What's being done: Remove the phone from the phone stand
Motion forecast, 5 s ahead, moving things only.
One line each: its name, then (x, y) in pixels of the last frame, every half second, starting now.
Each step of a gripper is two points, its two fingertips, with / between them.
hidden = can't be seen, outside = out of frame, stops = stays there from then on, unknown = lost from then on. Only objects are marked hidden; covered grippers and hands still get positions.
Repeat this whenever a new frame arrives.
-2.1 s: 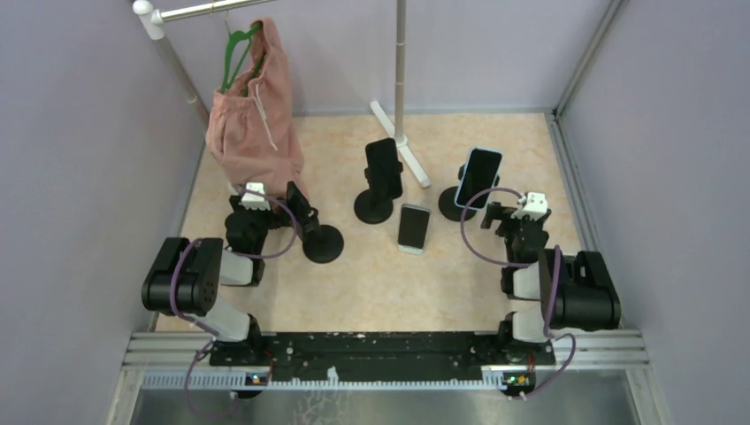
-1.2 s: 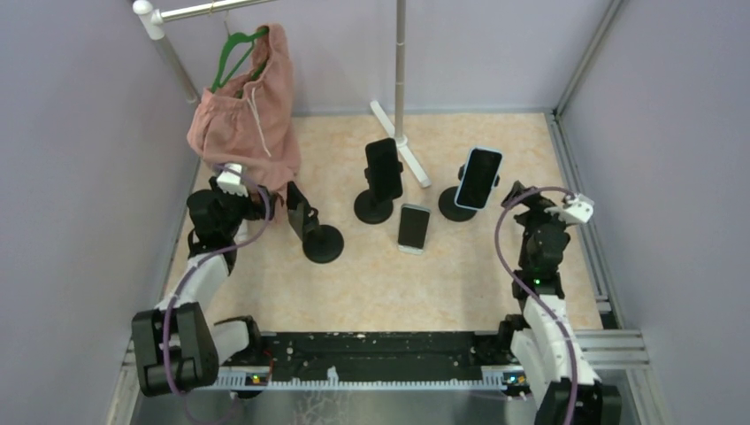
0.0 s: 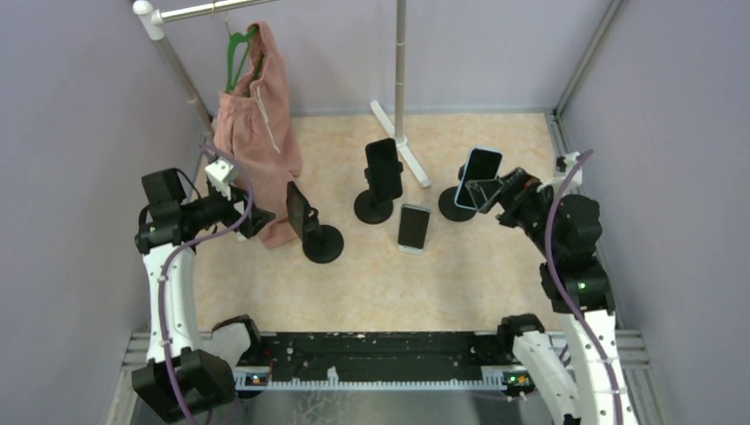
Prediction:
black phone: (298, 209) (298, 209) (298, 209) (300, 211) (312, 213) (311, 219) (307, 214) (305, 197) (297, 201) (291, 204) (296, 197)
black round-base phone stand: (319, 235) (319, 235) (319, 235) (320, 235) (324, 237) (324, 240) (321, 241) (302, 232) (291, 238) stops
left gripper: (233, 188)/(275, 216) (234, 182)/(273, 209) (237, 184)/(274, 209) (239, 187)/(274, 213) (246, 192)/(275, 219) (256, 201)/(278, 227) (274, 215)/(289, 242) (285, 209)/(291, 240) (283, 209)/(283, 236) (281, 210)/(280, 234) (282, 208)/(282, 229)
right gripper: (466, 186)/(483, 212) (351, 187)/(365, 208) (299, 199)/(313, 217) (289, 197)/(303, 210) (302, 197)/(315, 203) (305, 216)/(317, 219) (311, 210)/(319, 211) (313, 190)/(319, 193) (309, 191)/(313, 194) (302, 195)/(307, 197) (308, 190)/(313, 193)

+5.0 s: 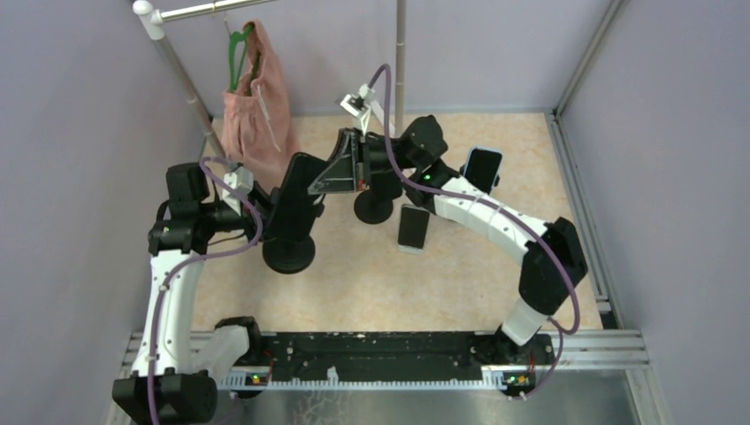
black phone: (296, 197) (299, 201) (288, 204) (286, 202) (288, 198) (290, 196) (293, 194) (307, 206) (328, 223) (322, 239) (306, 239)
black round-base phone stand: (292, 237) (289, 236) (292, 234) (293, 232) (292, 231) (289, 226) (284, 221) (292, 233) (305, 258) (318, 286) (305, 286)
left gripper: (282, 208)/(282, 229) (284, 205)/(282, 227) (281, 204)/(278, 226) (280, 201)/(277, 222) (279, 196)/(278, 217) (280, 192)/(279, 212) (281, 190)/(281, 209) (291, 193)/(288, 220) (289, 191)/(295, 235) (286, 198)/(294, 245) (284, 216)/(284, 257)
right gripper: (308, 190)/(313, 193) (310, 196)/(314, 199) (299, 198)/(304, 202) (297, 196)/(302, 200) (298, 194)/(302, 198) (300, 192)/(305, 196) (304, 191)/(309, 195) (317, 203)/(322, 206) (338, 215)/(343, 217) (329, 227)/(335, 230) (312, 227)/(318, 229)

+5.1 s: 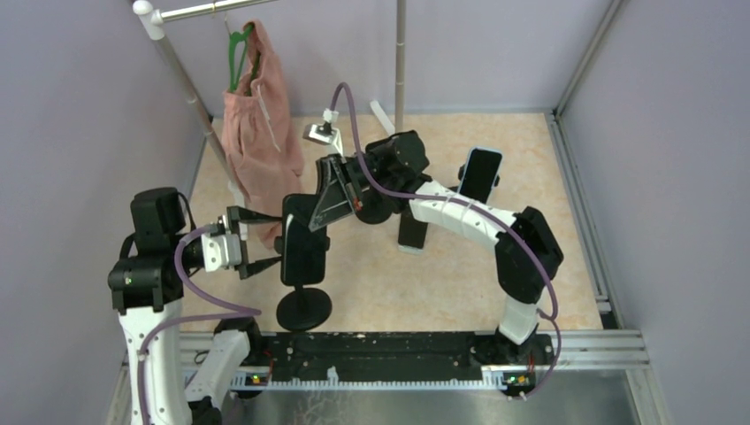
black phone: (304, 239) (295, 236) (302, 238) (301, 231) (302, 228) (303, 229) (305, 229) (307, 233) (321, 229) (397, 170) (475, 141)
black round-base phone stand: (304, 286) (304, 286) (306, 279) (317, 275) (326, 273) (329, 273) (330, 272) (331, 268) (330, 264) (322, 256) (318, 252)
left gripper: (284, 218)/(282, 258) (284, 230)/(282, 251) (291, 231)/(289, 251) (292, 226)/(289, 247) (292, 224)/(290, 245) (294, 223)/(291, 244) (296, 221)/(293, 242) (297, 216)/(295, 237) (300, 212)/(297, 232) (305, 216)/(302, 232) (309, 220)/(305, 232)
right gripper: (309, 227)/(315, 229) (300, 222)/(306, 224) (294, 217)/(300, 219) (292, 215)/(298, 218) (286, 215)/(292, 217) (286, 216)/(292, 218) (290, 216)/(296, 218) (291, 221)/(297, 223) (304, 216)/(309, 219) (382, 155)/(388, 160) (466, 124)/(472, 133)

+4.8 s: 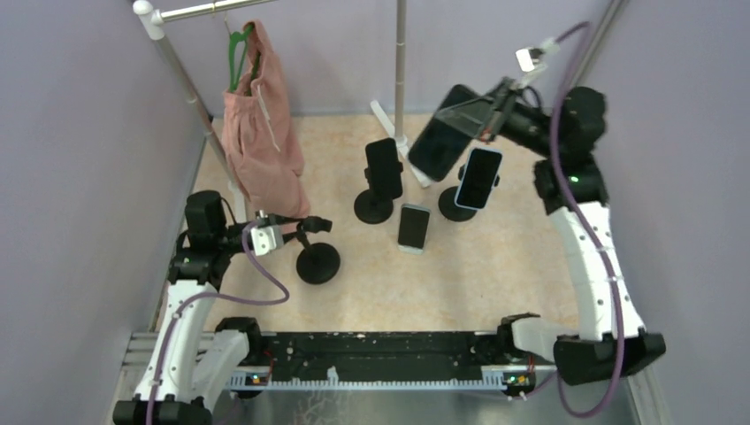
black phone: (448, 131) (528, 160) (525, 205) (509, 189) (503, 178) (506, 177) (501, 192) (500, 193) hidden (500, 193) (500, 193)
left gripper: (308, 218)/(305, 231) (311, 222)/(307, 234) (309, 215)/(306, 228) (311, 215)/(307, 228) (311, 216)/(307, 229) (311, 214)/(307, 227) (314, 219)/(309, 231) (318, 223)/(314, 244) (315, 223)/(310, 252) (282, 181)/(299, 224) (233, 157)/(277, 173)
right gripper: (435, 114)/(441, 121) (527, 143)/(534, 156) (530, 194)/(536, 201) (511, 181)/(517, 187) (502, 174)/(509, 179) (504, 175)/(514, 181) (515, 161)/(539, 179) (473, 149)/(491, 166) (404, 174)/(423, 189) (319, 235)/(342, 273) (304, 227)/(320, 249)

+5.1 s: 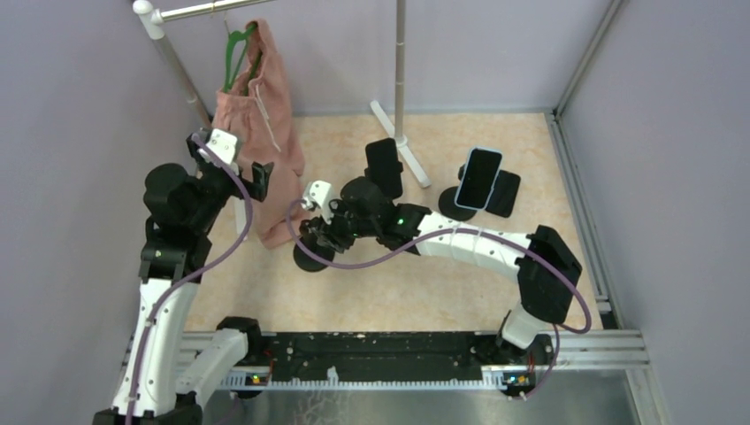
black phone: (383, 169) (383, 169) (383, 169) (383, 169) (383, 169) (383, 169) (382, 168) (374, 172) (367, 174) (364, 176) (359, 172)
black round-base phone stand: (375, 197) (375, 197) (375, 197) (375, 197) (375, 197) (375, 197) (374, 196) (371, 196) (370, 197) (369, 200) (359, 202)
left gripper: (223, 153)/(273, 163) (199, 126)/(256, 145) (208, 111)/(259, 136) (229, 112)/(263, 137) (234, 119)/(271, 151) (246, 136)/(284, 172) (258, 153)/(294, 189) (258, 153)/(294, 189) (258, 153)/(294, 190) (263, 159)/(295, 193) (273, 171)/(296, 198)
right gripper: (301, 225)/(315, 244) (297, 216)/(312, 236) (295, 213)/(312, 241) (315, 217)/(335, 244) (362, 187)/(383, 207) (391, 149)/(408, 163) (374, 159)/(385, 165) (364, 163)/(373, 167) (364, 166)/(371, 169) (363, 164)/(370, 168) (361, 158)/(368, 162)

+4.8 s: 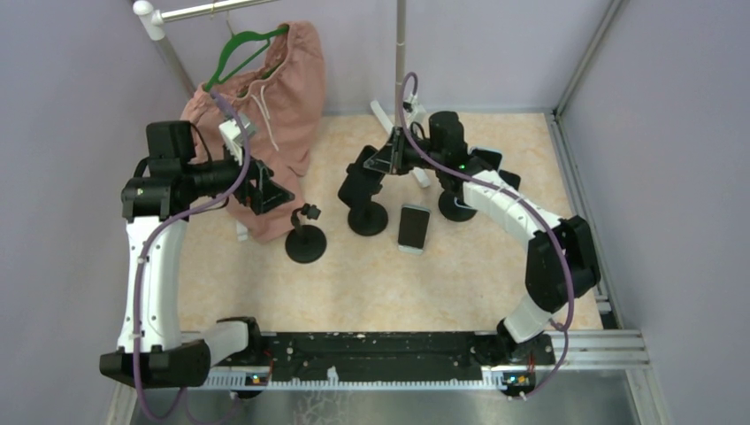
black phone: (362, 177) (352, 161) (351, 152) (352, 157) (342, 166) (340, 166) (330, 191) (320, 198) stops
black round-base phone stand: (366, 207) (346, 194) (334, 189) (327, 199) (310, 207) (309, 208) (308, 233) (303, 238) (296, 236) stops
left gripper: (270, 169)/(295, 196) (279, 175)/(296, 203) (302, 179)/(311, 212) (320, 177)/(325, 214) (312, 182)/(310, 208) stops
right gripper: (363, 164)/(370, 168) (355, 146)/(362, 149) (357, 133)/(363, 137) (358, 135)/(364, 139) (346, 145)/(352, 148) (338, 149)/(344, 153) (325, 172)/(331, 176) (315, 180)/(321, 183) (317, 181)/(323, 185) stops

